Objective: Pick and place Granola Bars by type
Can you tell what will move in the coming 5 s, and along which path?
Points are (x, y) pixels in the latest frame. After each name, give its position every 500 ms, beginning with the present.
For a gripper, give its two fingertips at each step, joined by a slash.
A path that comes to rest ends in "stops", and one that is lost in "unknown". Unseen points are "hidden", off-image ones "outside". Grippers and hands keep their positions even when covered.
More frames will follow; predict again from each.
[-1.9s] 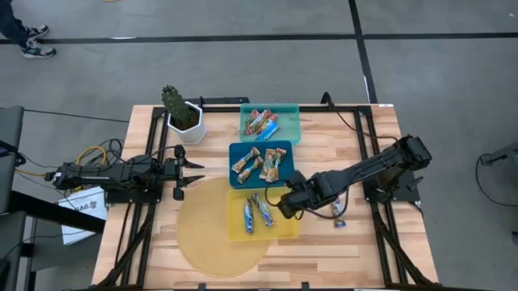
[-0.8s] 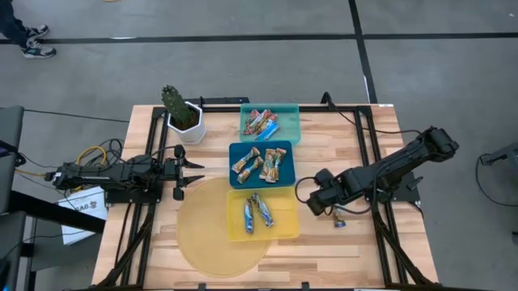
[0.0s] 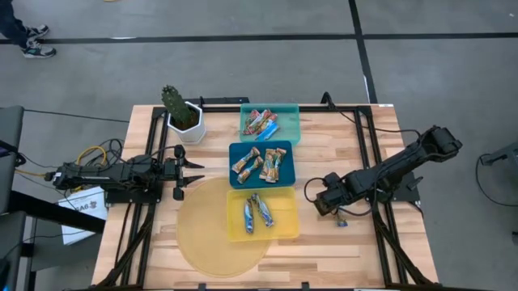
blue-wrapped granola bar: (338, 213) (339, 215) (340, 217) (336, 218) (321, 224) (308, 222) (298, 220) (283, 217) (272, 213) stops
robot's right gripper: (327, 204)/(337, 199) (331, 207)/(342, 201) (331, 211)/(341, 206) (332, 210)/(335, 209) (314, 218)/(316, 217) (301, 215)/(302, 214) (293, 211)/(294, 210) (277, 211)/(279, 210) (267, 206)/(269, 205) stops

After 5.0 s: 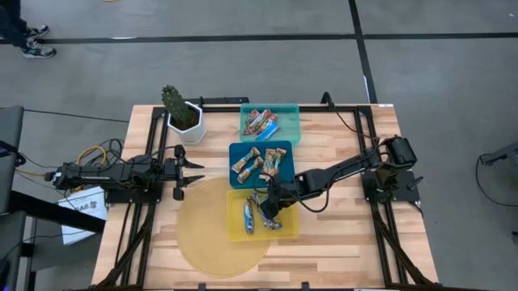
robot's right gripper: (268, 206)/(272, 203) (279, 209)/(282, 202) (308, 203)/(308, 195) (323, 215)/(318, 207) (328, 211)/(323, 204) (327, 199)/(324, 191) stops

